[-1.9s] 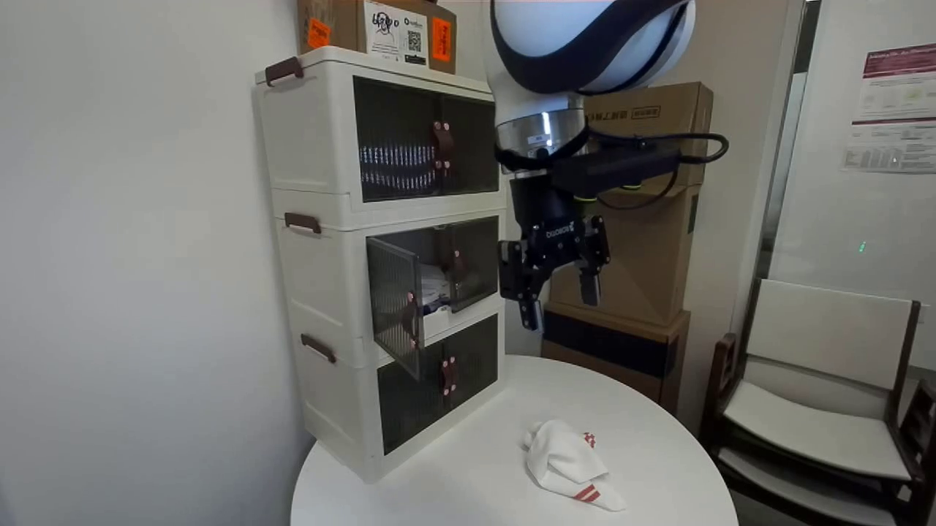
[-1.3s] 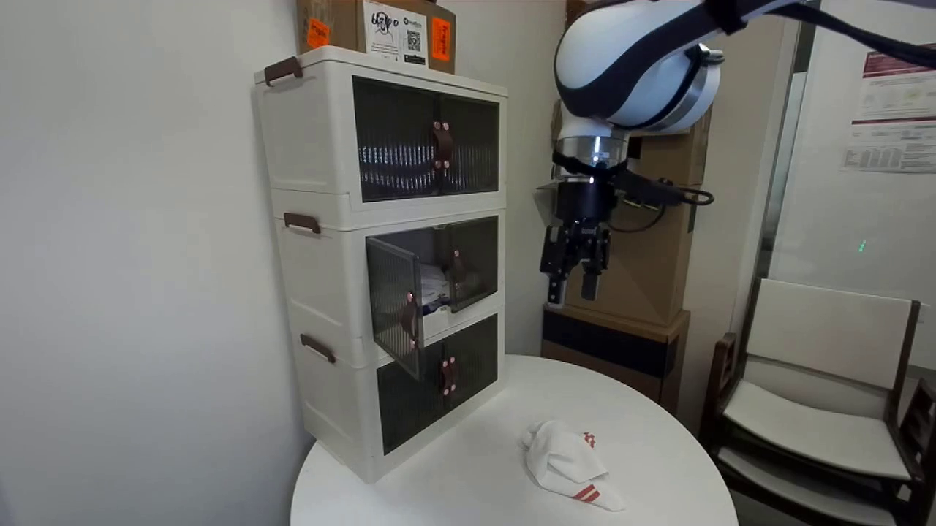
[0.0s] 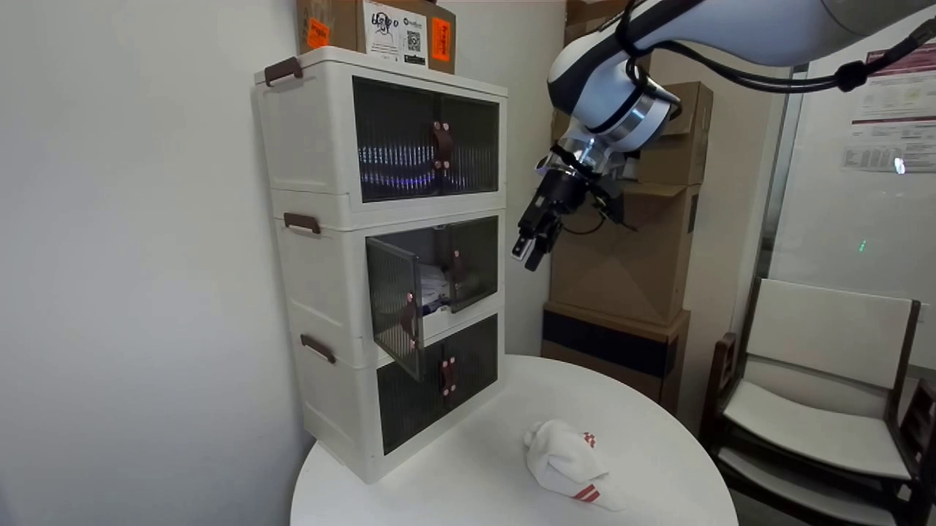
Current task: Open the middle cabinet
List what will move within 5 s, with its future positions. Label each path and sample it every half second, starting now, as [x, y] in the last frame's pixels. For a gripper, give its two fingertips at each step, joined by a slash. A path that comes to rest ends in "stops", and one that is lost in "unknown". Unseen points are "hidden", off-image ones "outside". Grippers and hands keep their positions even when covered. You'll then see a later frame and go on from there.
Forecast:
translucent cabinet door with brown handle: [474, 263] [474, 263] [474, 263] [474, 263] [474, 263] [472, 263] [469, 263] [469, 263] [478, 264] [497, 267] [501, 267]
gripper: [531, 271]/[518, 261] [516, 281]/[498, 268] [502, 286]/[494, 275] [493, 281]/[488, 276] [484, 275]/[475, 275] [465, 273]/[456, 273] [454, 274]/[446, 274] [451, 276]/[449, 276] [467, 280]/[467, 280] [505, 280]/[503, 280] [528, 267]/[519, 266]

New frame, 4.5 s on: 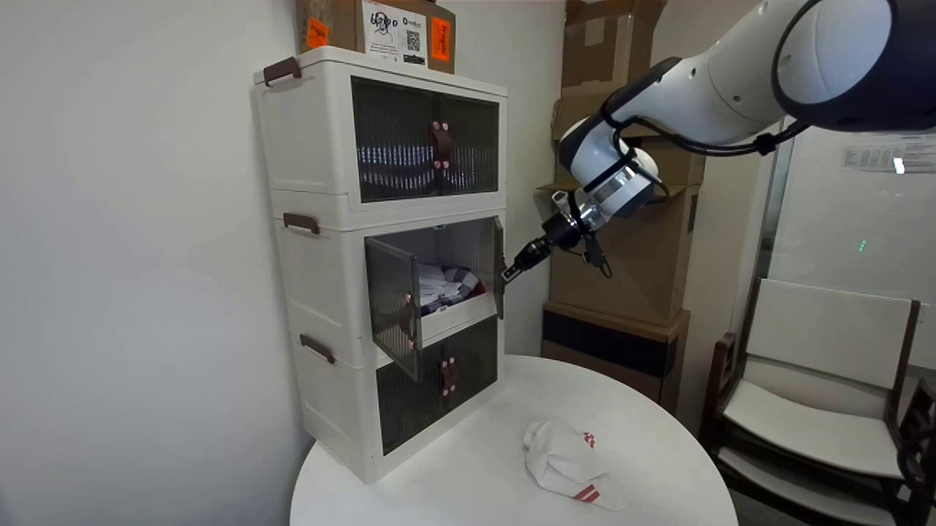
translucent cabinet door with brown handle: [499, 267] [501, 267] [504, 266] [499, 267] [497, 267] [499, 267] [510, 265] [521, 262] stops
gripper: [508, 280]/[505, 280] [529, 265]/[519, 265] [542, 246]/[520, 244] [532, 233]/[502, 228] [509, 205]/[476, 194] [532, 232]/[498, 229] [552, 243]/[517, 244] [584, 234]/[553, 238] [602, 233]/[581, 241] [566, 212]/[547, 216] [540, 128]/[518, 129]

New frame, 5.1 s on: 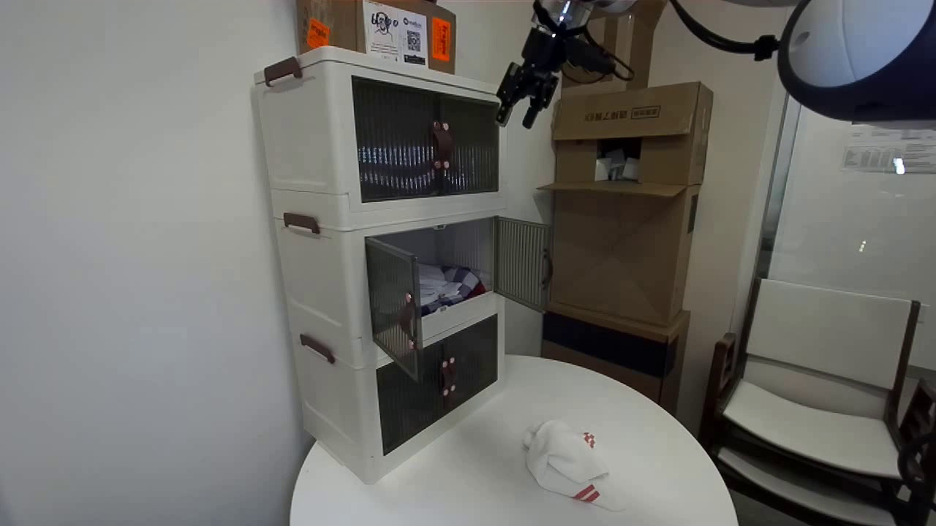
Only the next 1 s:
gripper: [527, 127]/[503, 127] [498, 201]/[468, 202] [539, 254]/[510, 259]

